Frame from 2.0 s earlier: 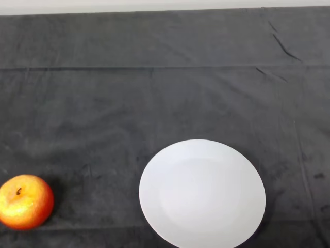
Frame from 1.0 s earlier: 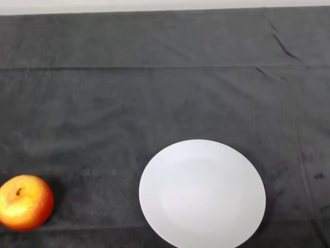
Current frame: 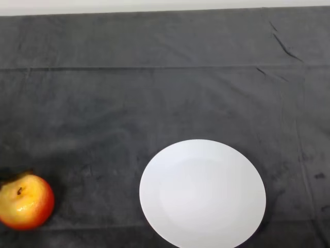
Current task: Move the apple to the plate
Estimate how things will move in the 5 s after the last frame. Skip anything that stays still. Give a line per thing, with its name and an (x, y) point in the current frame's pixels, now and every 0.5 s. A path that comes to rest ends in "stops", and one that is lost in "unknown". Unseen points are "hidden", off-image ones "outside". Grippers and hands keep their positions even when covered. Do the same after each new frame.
red and yellow apple: (25, 202) (25, 202) (27, 203) (28, 203) (35, 204) (32, 192) (57, 151) (101, 147) (133, 154) (173, 164) (191, 166)
robot's left hand: outside (22, 156) (47, 164) (37, 178) (50, 187) (50, 184) (72, 138) (116, 136) (152, 145) (193, 156) (213, 161)

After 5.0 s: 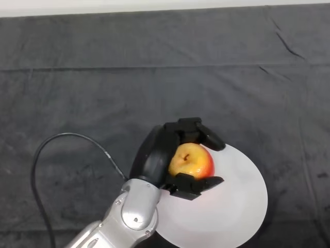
red and yellow apple: (191, 166) (201, 174) stops
robot's left hand: (213, 161) (214, 169) (160, 135) (51, 101) outside outside outside outside outside stops

